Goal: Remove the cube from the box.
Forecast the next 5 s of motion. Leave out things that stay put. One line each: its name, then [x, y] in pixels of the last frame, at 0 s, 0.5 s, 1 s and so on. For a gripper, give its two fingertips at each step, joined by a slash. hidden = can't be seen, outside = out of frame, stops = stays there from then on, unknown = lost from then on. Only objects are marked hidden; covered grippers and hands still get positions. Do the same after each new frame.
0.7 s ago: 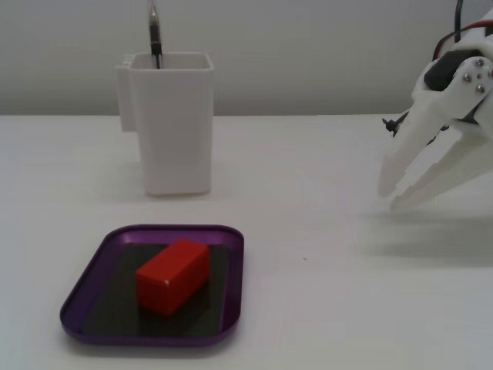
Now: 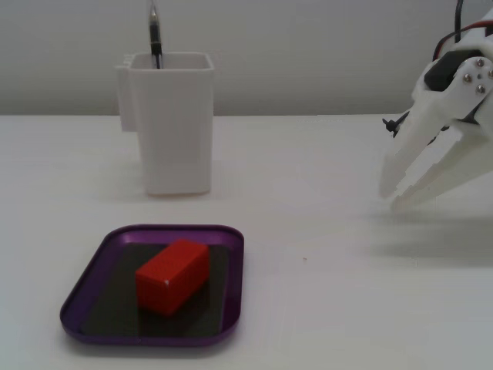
red block: [173, 276] [173, 276] [173, 276] [173, 276] [173, 276] [173, 276] [180, 277] [178, 252] [219, 136] [298, 167] [347, 223]
gripper: [409, 228]/[408, 227] [407, 223]/[406, 223] [368, 139]/[367, 139] [320, 105]/[320, 104] [266, 174]/[236, 159] [218, 236]/[173, 213] [212, 281]/[174, 263] [208, 266]/[197, 261] [237, 143]/[225, 139] [323, 185]/[311, 183] [365, 233]/[354, 231]

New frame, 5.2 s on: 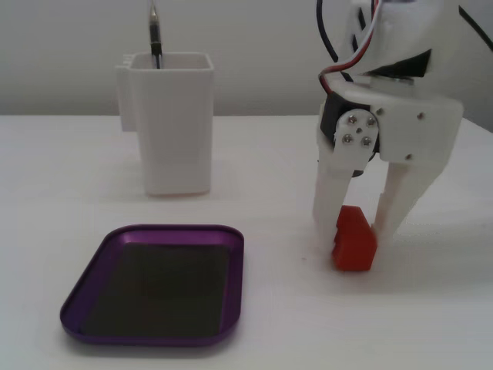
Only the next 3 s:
red block: [354, 239] [343, 242] stops
gripper: [364, 244]/[353, 242] [359, 243]/[337, 241] [366, 218]/[338, 214] [401, 146]/[376, 130] [411, 209]/[392, 192] [421, 239]/[401, 225] [427, 238]/[426, 238]

